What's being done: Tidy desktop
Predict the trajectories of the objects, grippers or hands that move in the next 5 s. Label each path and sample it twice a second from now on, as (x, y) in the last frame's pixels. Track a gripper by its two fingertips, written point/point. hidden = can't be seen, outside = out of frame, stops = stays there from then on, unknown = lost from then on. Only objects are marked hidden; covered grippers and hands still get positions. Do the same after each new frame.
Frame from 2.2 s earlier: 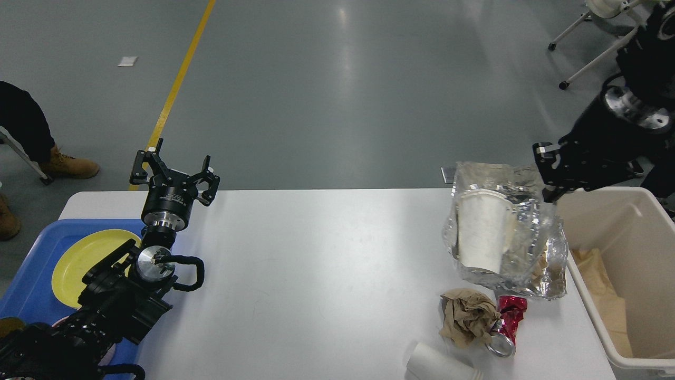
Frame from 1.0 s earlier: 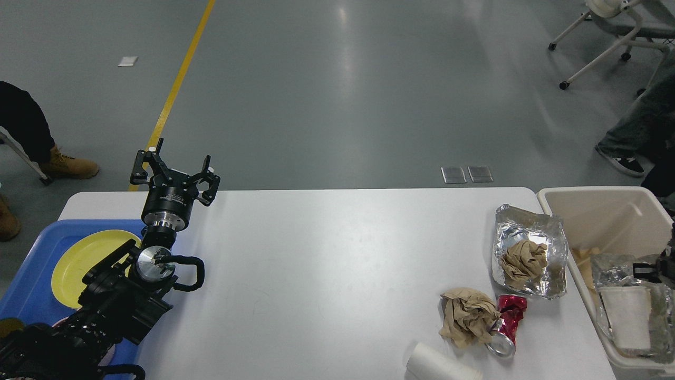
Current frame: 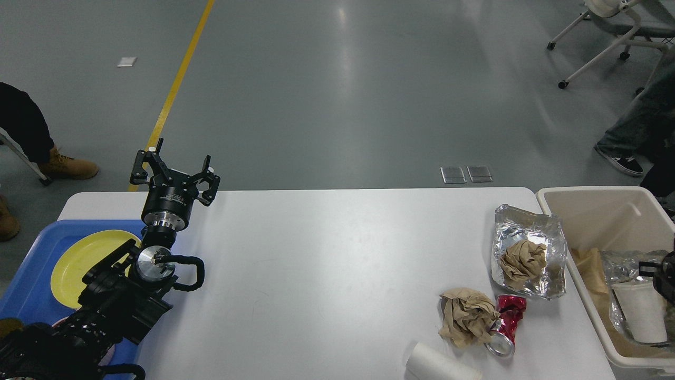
foil tray holding a cup: (640, 298) (624, 316) (623, 316) (618, 316) stops
white paper cup: (640, 312) (621, 327) (619, 328) (612, 329) stops
robot's right gripper: outside (647, 290)/(647, 290) (623, 286)/(655, 290) (615, 282)/(667, 290) (643, 220)/outside (536, 111)/(600, 87) (471, 93)/(533, 73) (528, 204)/(581, 195) (545, 252)/(591, 252) (556, 281)/(599, 283) (547, 284)/(587, 287)

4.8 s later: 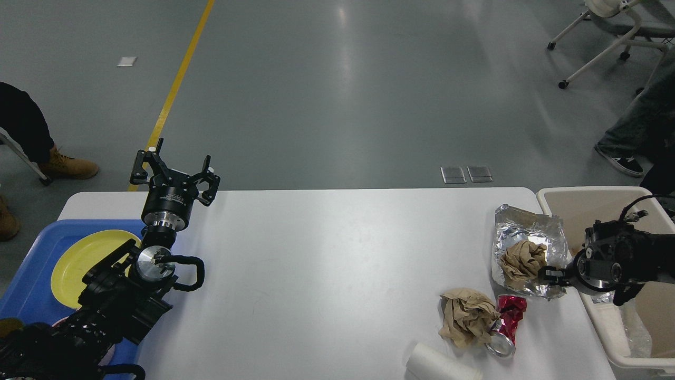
foil tray holding brown paper: (529, 252) (530, 252) (541, 253) (543, 239) (557, 183) (561, 126) (571, 127) (597, 187) (622, 247) (621, 284) (612, 292)
crumpled brown paper: (523, 263) (523, 263) (535, 263) (534, 238) (542, 173) (541, 113) (553, 121) (583, 192) (612, 263) (616, 297) (608, 299)
crushed red can: (507, 325) (507, 325) (509, 340) stops
robot's right gripper: (551, 283)/(593, 286) (561, 290)/(565, 291) (552, 297)/(552, 297) (566, 281)/(566, 281) (595, 259)/(595, 259) (600, 160)/(600, 160) (627, 139)/(627, 139) outside outside (663, 321)/(663, 321) (634, 323)/(673, 322)

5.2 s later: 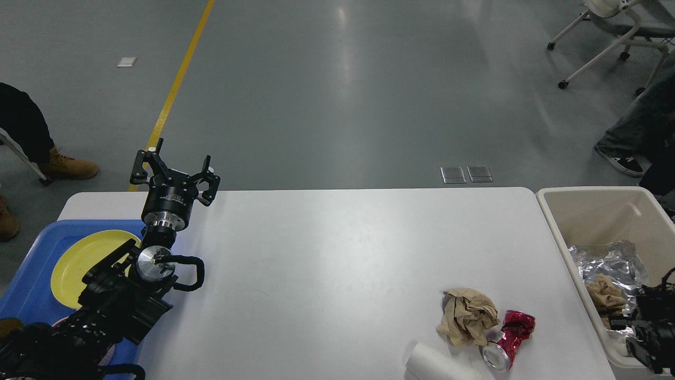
crumpled brown paper: (468, 317) (468, 317) (468, 317) (468, 317) (468, 317) (468, 317) (468, 317) (469, 317) (473, 324) (484, 334) (494, 296)
crushed red can: (509, 340) (509, 340) (509, 340) (509, 340) (509, 340) (509, 340) (509, 340) (509, 340) (514, 343) (525, 349) (525, 348)
robot's right gripper: (628, 319)/outside (662, 266)/outside (598, 123)/(665, 114) (479, 86)/(543, 68) (509, 90)/(574, 78) (518, 257)/(572, 247) (471, 278)/(522, 275) (448, 297)/(492, 294) (460, 304)/(502, 306) (485, 333)/(485, 333) (492, 304)/(492, 304)

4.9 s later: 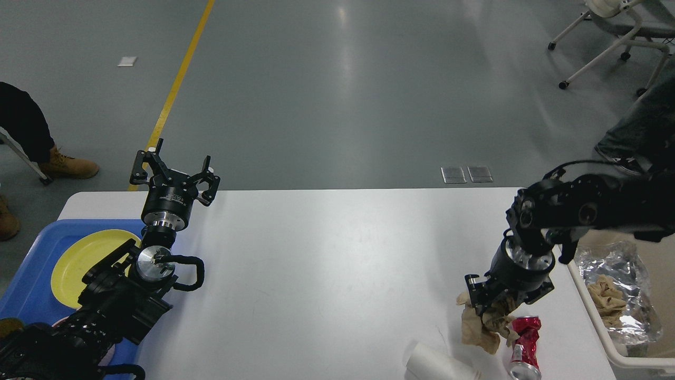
crumpled brown paper: (487, 320) (521, 196) (531, 164) hidden hidden hidden (648, 334) stops
robot's right gripper: (486, 318)/(486, 318) (518, 195)/(518, 195) (530, 151)/(530, 151) outside outside outside (661, 322)/(661, 322) (624, 319)/(662, 319) (623, 311)/outside (674, 252)/outside (628, 165)/outside

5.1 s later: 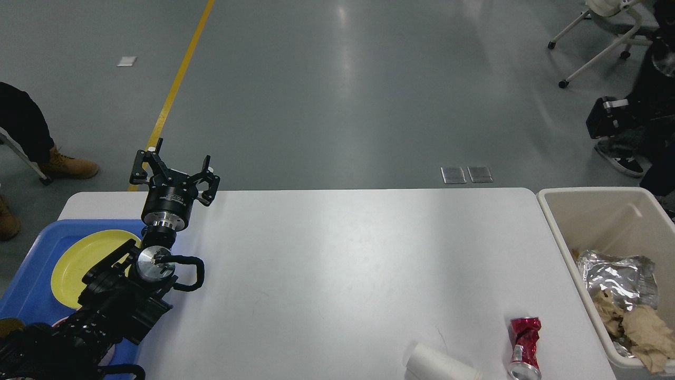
crushed red can: (525, 348) (525, 348) (525, 348) (525, 348) (525, 348) (525, 348) (525, 348) (523, 349) (533, 326) (552, 285) (568, 225)
robot's right gripper: (608, 144)/outside (462, 102)/(524, 82) (474, 136)/(534, 117) (552, 235)/(615, 219) (521, 299)/(579, 306) (532, 318)/(586, 339) (512, 337)/(562, 349) (505, 350)/(553, 360) (531, 370)/(531, 370) (522, 356)/(522, 356) (569, 240)/(569, 240)

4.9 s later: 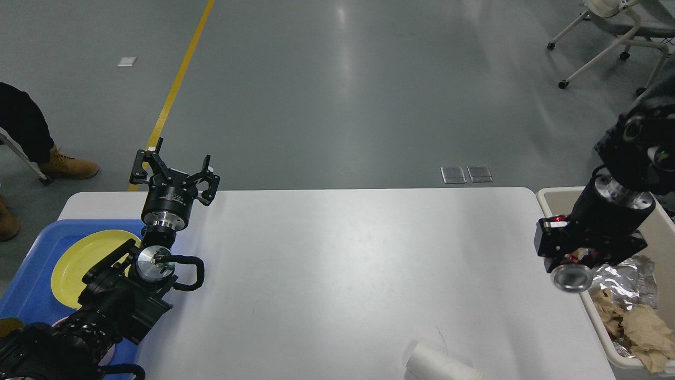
crushed red can: (567, 253) (568, 132) (587, 106) hidden (665, 278) (623, 287) (625, 291) (622, 293) (619, 295) stops
robot's right gripper: (558, 275)/(558, 275) (560, 155)/(560, 155) (591, 126)/(591, 126) outside (662, 289)/(662, 289) (641, 301)/(641, 301) (634, 313)/(640, 313) (618, 297)/(671, 303) (650, 249)/outside (624, 179)/outside (599, 152)/(670, 147)

